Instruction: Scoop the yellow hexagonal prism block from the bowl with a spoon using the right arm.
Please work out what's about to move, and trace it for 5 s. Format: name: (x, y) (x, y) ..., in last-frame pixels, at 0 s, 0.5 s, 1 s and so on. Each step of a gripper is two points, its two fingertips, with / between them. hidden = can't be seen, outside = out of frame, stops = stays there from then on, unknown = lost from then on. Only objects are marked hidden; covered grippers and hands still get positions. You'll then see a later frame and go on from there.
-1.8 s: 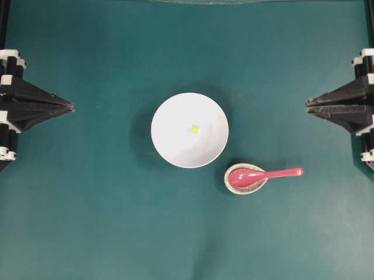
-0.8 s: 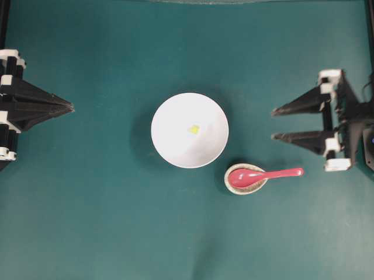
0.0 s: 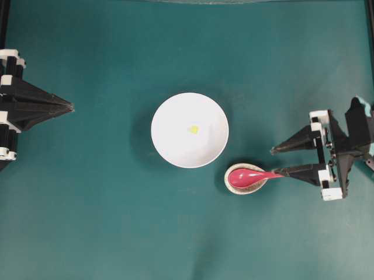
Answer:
red soup spoon: (261, 177) (261, 177) (261, 177) (261, 177) (261, 177) (261, 177) (260, 177) (260, 177) (256, 170) (250, 158) (239, 138)
robot's right gripper: (280, 178)/(276, 144) (278, 187)/(274, 154) (280, 186)/(277, 154) (280, 190)/(276, 158) (281, 191)/(277, 160) (281, 190)/(277, 162) (281, 188)/(277, 160) (280, 184)/(277, 164) (279, 182)/(276, 161) (273, 169)/(271, 147) (261, 147)/(261, 125)

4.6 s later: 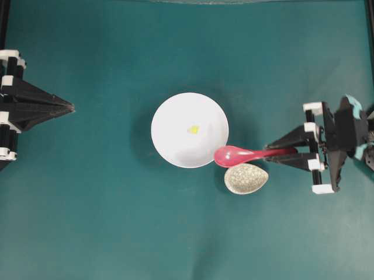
red soup spoon: (248, 155) (238, 135) (230, 125) (223, 128) (222, 128) (221, 129) (221, 130) (216, 129) (206, 123) (200, 124) (196, 118)
yellow hexagonal block: (195, 129) (195, 129) (195, 129) (195, 129) (195, 129) (195, 129) (195, 129) (191, 130) (182, 131) (179, 139) (181, 138)
robot's right gripper: (271, 164)/(269, 142) (259, 144)/(259, 122) (255, 129)/(255, 107) (243, 132)/(245, 112) (236, 131)/(240, 112) (238, 131)/(242, 113) (235, 133)/(239, 116) (231, 132)/(235, 114) (217, 127)/(221, 109) (210, 132)/(214, 113) (201, 128)/(205, 109)

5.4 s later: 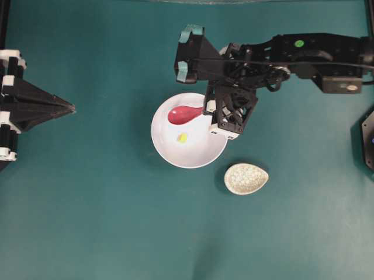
red soup spoon: (193, 113) (205, 121) (216, 137) (212, 141) (202, 137) (193, 133) (185, 128) (195, 128) (216, 134) (220, 136) (213, 135)
yellow hexagonal block: (183, 138) (183, 138) (183, 138) (183, 138) (180, 132) (177, 126) (184, 130) hidden (192, 136) (192, 136) (189, 136)
robot's right gripper: (203, 117)/(206, 96) (217, 121)/(221, 101) (226, 139)/(229, 119) (219, 142)/(222, 123) (214, 141)/(217, 122) (205, 138)/(209, 120) (192, 131)/(196, 112) (198, 128)/(202, 109) (228, 137)/(231, 118) (229, 138)/(232, 119) (222, 136)/(225, 117)

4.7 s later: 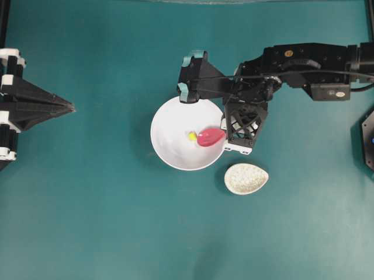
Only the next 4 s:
red soup spoon: (219, 135) (209, 135) (194, 130) (186, 128) (182, 126) (190, 121) (200, 115) (207, 114) (207, 114)
yellow hexagonal block: (192, 136) (186, 135) (169, 131) (165, 129) (163, 126) (172, 120) (183, 114) (189, 113) (189, 113)
robot's right gripper: (227, 136)/(230, 117) (217, 135)/(220, 117) (195, 129)/(198, 110) (191, 134)/(194, 115) (197, 133)/(200, 114) (207, 129)/(211, 110) (222, 124)/(225, 104) (230, 123)/(233, 102) (230, 122)/(233, 102)

